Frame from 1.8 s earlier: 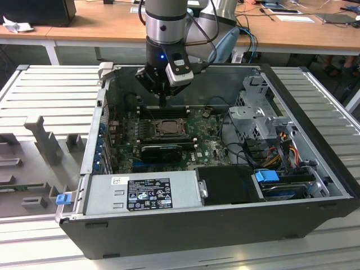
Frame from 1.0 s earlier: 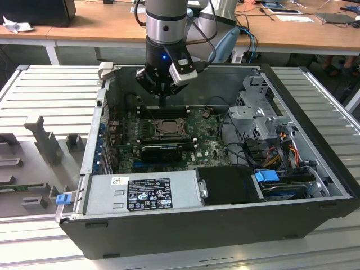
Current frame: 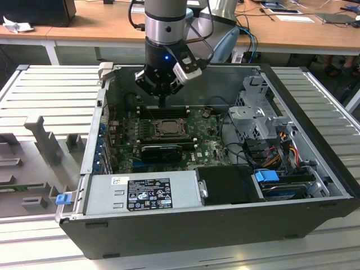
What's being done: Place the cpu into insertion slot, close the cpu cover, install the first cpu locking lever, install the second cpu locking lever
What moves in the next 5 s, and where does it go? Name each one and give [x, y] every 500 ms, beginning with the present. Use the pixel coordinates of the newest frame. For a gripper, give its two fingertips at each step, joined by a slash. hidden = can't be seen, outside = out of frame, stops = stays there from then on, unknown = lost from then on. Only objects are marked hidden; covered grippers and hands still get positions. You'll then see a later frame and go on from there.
metal cpu locking lever: [150, 113] [150, 113] [150, 113] [150, 113] [150, 113] [150, 113] [150, 113] [151, 113] [151, 113] [154, 113] [161, 113]
gripper: [161, 107]/[161, 107] [157, 108]/[157, 108] [157, 110]/[157, 110] [152, 111]/[152, 111] [147, 112]/[147, 112] [142, 112]/[141, 112] [139, 110]/[139, 110] [139, 108]/[139, 108] [142, 107]/[141, 107] [148, 107]/[148, 107] [155, 107]/[155, 107]

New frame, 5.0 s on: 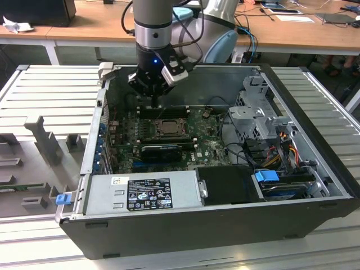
metal cpu locking lever: [161, 113] [164, 114] [166, 114] [166, 114] [167, 114] [167, 115] [167, 115] [167, 116] stops
gripper: [155, 107]/[155, 107] [158, 107]/[157, 107] [162, 106]/[161, 106] [164, 108]/[164, 108] [167, 112]/[166, 112] [169, 112]/[169, 112] [171, 113]/[171, 113] [172, 113]/[172, 113] [174, 115]/[173, 115] stops

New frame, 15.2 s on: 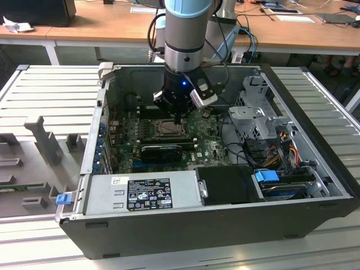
gripper: [177, 124]/[177, 124] [178, 128]/[178, 129] [178, 130]/[178, 130] [177, 130]/[177, 130] [174, 132]/[174, 132] [165, 134]/[164, 134] [163, 137]/[163, 137] [160, 137]/[160, 137] [157, 136]/[157, 136] stops

